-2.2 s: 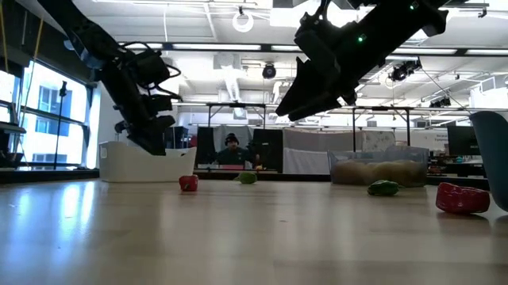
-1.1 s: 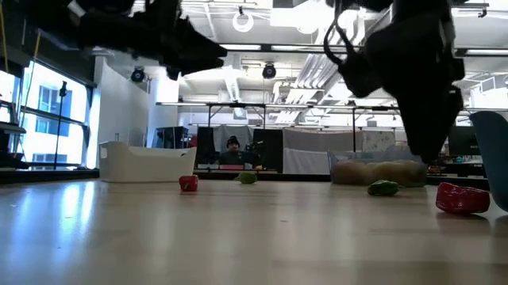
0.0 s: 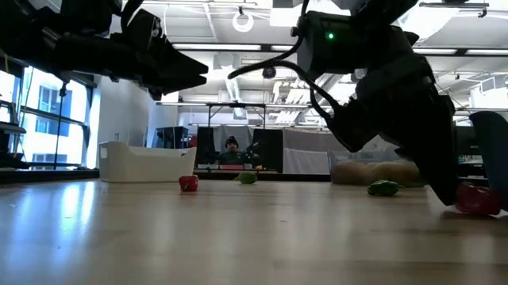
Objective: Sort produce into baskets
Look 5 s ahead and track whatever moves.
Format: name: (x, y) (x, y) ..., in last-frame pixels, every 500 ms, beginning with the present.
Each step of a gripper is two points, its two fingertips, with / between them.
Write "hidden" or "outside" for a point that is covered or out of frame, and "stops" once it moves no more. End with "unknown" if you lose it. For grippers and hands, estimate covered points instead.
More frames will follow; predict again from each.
large red pepper: (478, 199) (480, 200) (481, 201) (483, 201) (463, 191) (364, 138) (245, 78) (206, 33) (198, 21) (192, 17) (190, 23)
robot's left gripper: (207, 80)/(208, 71) (199, 81)/(200, 72) (197, 83)/(197, 74) (197, 84)/(197, 76) (196, 89)/(197, 81) (195, 93)/(196, 82) (198, 82)/(193, 61) (207, 62)/(200, 41) (201, 41)/(185, 13) (200, 26)/outside (197, 13)/(193, 6)
robot's right gripper: (451, 198)/(454, 202) (401, 171)/(401, 171) (462, 153)/(432, 171) outside/(442, 201) outside/(457, 210) (367, 146)/(356, 146) (234, 81)/(233, 75) (199, 40)/(200, 33) (191, 24)/(191, 17) (186, 17)/(188, 11) (178, 7)/(180, 0)

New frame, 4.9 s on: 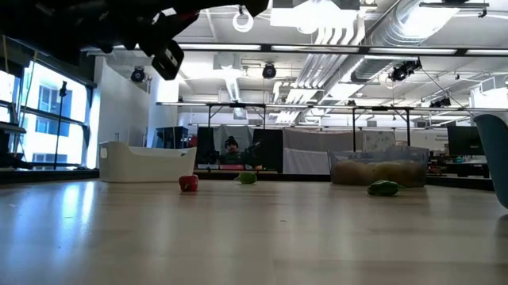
large red pepper: (187, 12) (200, 68) (171, 127) hidden hidden hidden hidden hidden hidden hidden hidden
robot's left gripper: (197, 14)/(189, 1) (211, 69)/(211, 68) (171, 128)/(172, 128) (160, 157)/(161, 157) (157, 143)/(161, 144) (138, 81)/(136, 79) outside outside outside outside (133, 127)/(134, 127)
robot's right gripper: (177, 7)/(180, 1) (196, 16)/(208, 2) (222, 60)/(227, 56) (217, 71)/(218, 70) (216, 73)/(217, 73) (171, 101)/(171, 101) (159, 122)/(159, 122) (161, 126)/(161, 126) stops

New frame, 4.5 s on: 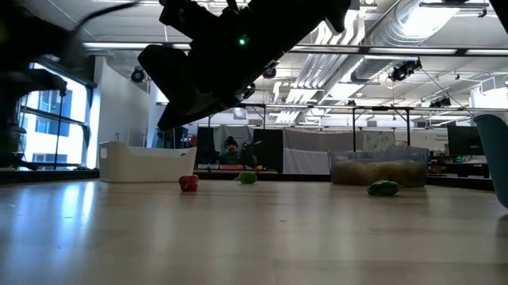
small red pepper: (188, 183) (188, 183) (188, 183) (188, 183) (188, 183) (188, 183) hidden (174, 137) (165, 132) hidden hidden
robot's left gripper: outside (133, 127)/(134, 127) (135, 162)/(136, 163) (159, 140)/(165, 142) (173, 93)/(179, 88) (171, 65)/(172, 54) (171, 62)/(171, 52) (171, 44)/(171, 35) (156, 20)/(157, 10) (155, 24)/(155, 14) (155, 24)/(155, 14)
robot's right gripper: (164, 126)/(164, 126) (165, 126)/(165, 126) (166, 126)/(166, 126) (181, 144)/(181, 144) (189, 152)/(189, 152) (180, 167)/(202, 168) (179, 190)/(191, 188) (169, 140)/(172, 140) (160, 136)/(161, 136) (160, 152)/(166, 153) (168, 126)/(176, 127)

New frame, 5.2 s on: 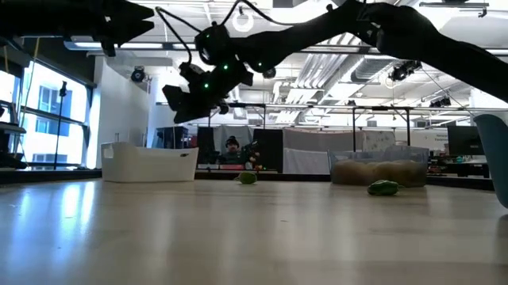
light green pepper: (247, 178) (247, 178) (247, 178) (247, 178) (247, 178) (248, 177) (254, 177) (260, 178) (260, 178) (241, 161) (198, 135)
robot's right gripper: (175, 121)/(176, 121) (187, 155)/(187, 155) (243, 162)/(243, 162) (246, 173)/(255, 174) (248, 174)/(254, 175) (253, 178)/(255, 178) (263, 163)/(263, 163) (254, 162)/(269, 165) (255, 176)/(268, 177) (256, 165)/(257, 165) (185, 126)/(185, 126)

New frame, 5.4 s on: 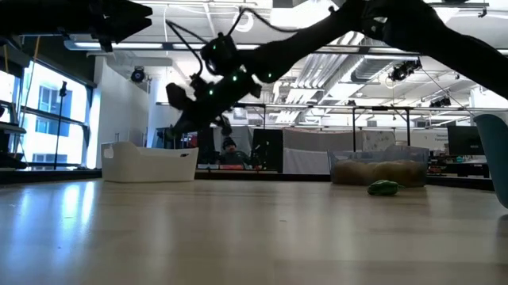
light green pepper: (172, 133) (177, 146) hidden hidden hidden hidden hidden hidden hidden hidden hidden
robot's left gripper: (153, 21)/(153, 12) (153, 21)/(153, 12) (153, 21)/(153, 14) (153, 19)/(153, 15) (154, 20)/(154, 20) (142, 32)/(142, 32) (22, 60)/(22, 60) outside outside outside (100, 138)/(98, 138)
robot's right gripper: (174, 132)/(174, 132) (174, 143)/(178, 145) (174, 148)/(179, 150) (179, 143)/(179, 143) (226, 130)/(226, 130) (243, 135)/(243, 135) stops

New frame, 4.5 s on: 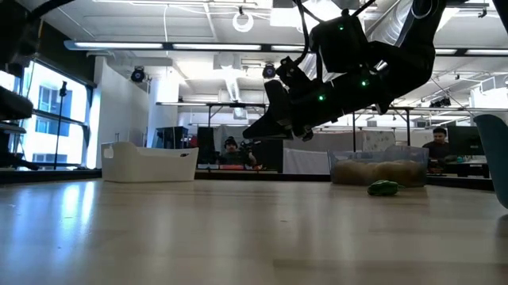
red pepper: hidden hidden (155, 133) (152, 153) hidden hidden hidden hidden hidden hidden hidden
robot's left gripper: outside (100, 138)/(98, 138) (156, 133)/(156, 133) (153, 154)/(153, 155) (167, 149)/(171, 152) (175, 113)/(180, 113) (175, 71)/(176, 67) (162, 58)/(161, 51) (156, 50)/(152, 42) (152, 54)/(149, 47) (147, 56)/(144, 49)
robot's right gripper: (244, 136)/(244, 136) (243, 136)/(243, 136) (244, 136)/(244, 136) (245, 139)/(245, 139) (246, 142)/(246, 142) (245, 141)/(245, 141) (278, 160)/(281, 159) (363, 177)/(359, 174) (390, 185)/(382, 182) (389, 185)/(381, 182) (386, 185)/(380, 182)

